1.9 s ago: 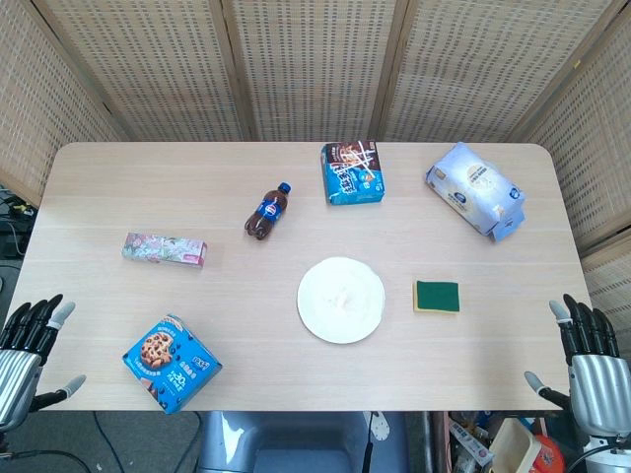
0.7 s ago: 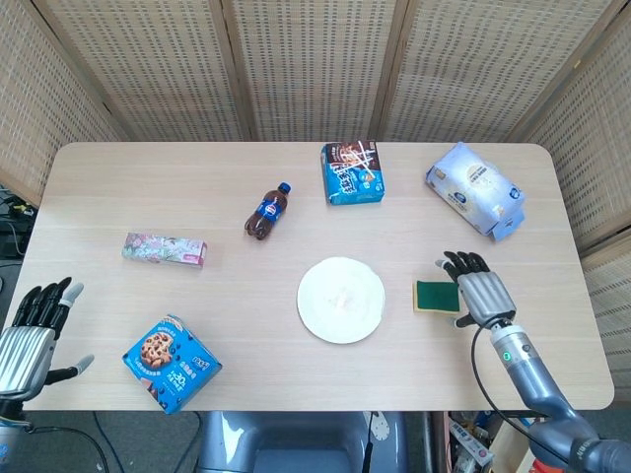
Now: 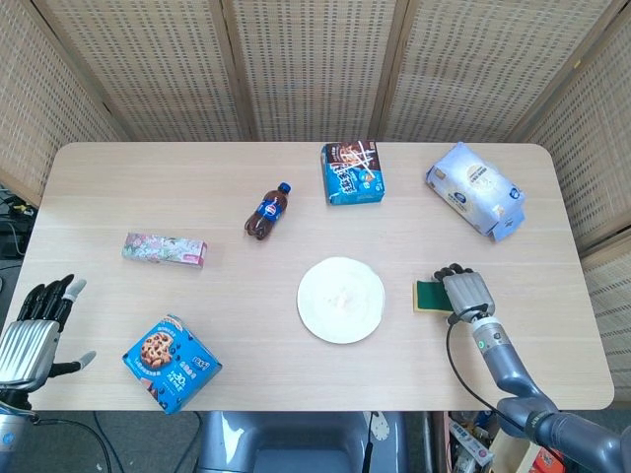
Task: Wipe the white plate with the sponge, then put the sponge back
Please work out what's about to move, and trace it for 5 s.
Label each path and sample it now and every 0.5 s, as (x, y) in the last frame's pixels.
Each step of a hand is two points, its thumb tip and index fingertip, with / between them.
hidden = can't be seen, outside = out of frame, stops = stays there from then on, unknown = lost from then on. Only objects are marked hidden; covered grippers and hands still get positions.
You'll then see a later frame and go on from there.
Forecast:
green and yellow sponge: (436, 297) (436, 296) (396, 282) (369, 280) (348, 292) (346, 291) (351, 294) (354, 297) (353, 289) (360, 292) (366, 292)
right hand: (449, 318)/(434, 277) (448, 314)/(435, 280) (406, 298)/(387, 265) (378, 293)/(355, 265) (359, 303)/(333, 279) (357, 304)/(331, 279) (363, 311)/(334, 283) (365, 313)/(338, 286) (364, 304)/(336, 277) (370, 308)/(343, 280) (376, 307)/(349, 281)

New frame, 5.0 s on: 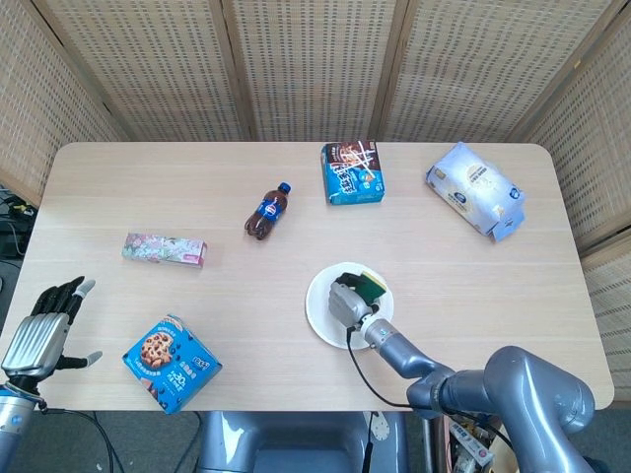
green and yellow sponge: (366, 292) (360, 290) (357, 295) (361, 300) (353, 289) (343, 303) (337, 313) (340, 315) (337, 316) (335, 308) (338, 311)
right hand: (376, 307)/(349, 281) (370, 305)/(344, 278) (367, 310)/(341, 284) (371, 315)/(346, 290) (361, 304)/(336, 276) (349, 316)/(329, 284) (344, 327)/(328, 293) (347, 329)/(331, 296) (346, 329)/(329, 297) (342, 322)/(326, 289) (347, 324)/(330, 291)

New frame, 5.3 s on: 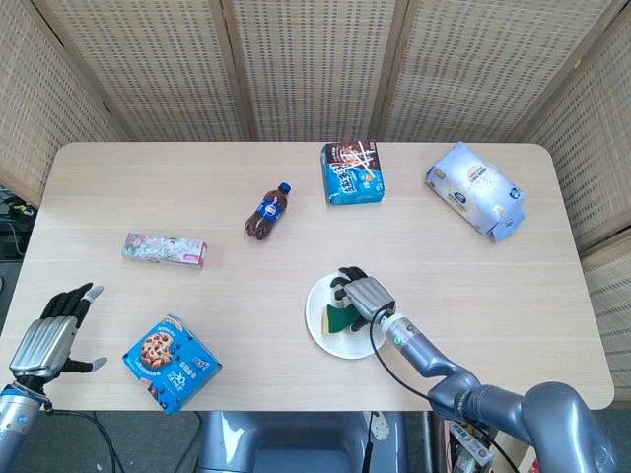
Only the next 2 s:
green and yellow sponge: (342, 317) (340, 307) (367, 274) (402, 263) (405, 257)
right hand: (352, 330)/(336, 298) (350, 320)/(334, 287) (375, 288)/(361, 254) (414, 290)/(398, 242) (443, 304)/(431, 240)

